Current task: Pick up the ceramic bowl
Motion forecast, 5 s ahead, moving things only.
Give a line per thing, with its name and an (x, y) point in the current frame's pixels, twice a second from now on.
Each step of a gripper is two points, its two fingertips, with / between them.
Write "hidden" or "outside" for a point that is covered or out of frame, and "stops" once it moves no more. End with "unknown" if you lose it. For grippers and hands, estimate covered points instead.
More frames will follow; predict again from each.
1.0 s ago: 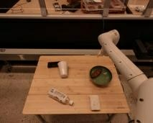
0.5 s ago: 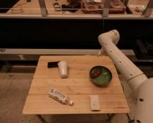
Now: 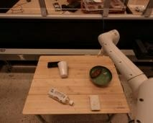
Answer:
robot's right gripper: (113, 61)/(99, 57) (113, 61)/(99, 57) (113, 61)/(99, 57) (113, 61)/(99, 57) (119, 68)/(104, 61) (119, 69)/(104, 62) (120, 76)/(106, 68) (119, 80)/(106, 71) (115, 81)/(107, 75) (114, 82)/(106, 77) (111, 82)/(103, 77)

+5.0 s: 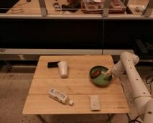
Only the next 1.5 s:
green ceramic bowl: (101, 76) (98, 74) (96, 71) (95, 67)
brown and black snack packet: (96, 73) (94, 72) (92, 70) (90, 66)
robot's right gripper: (111, 82)/(103, 77) (107, 79)/(105, 78) (106, 73)/(105, 73) (105, 70)/(104, 69)

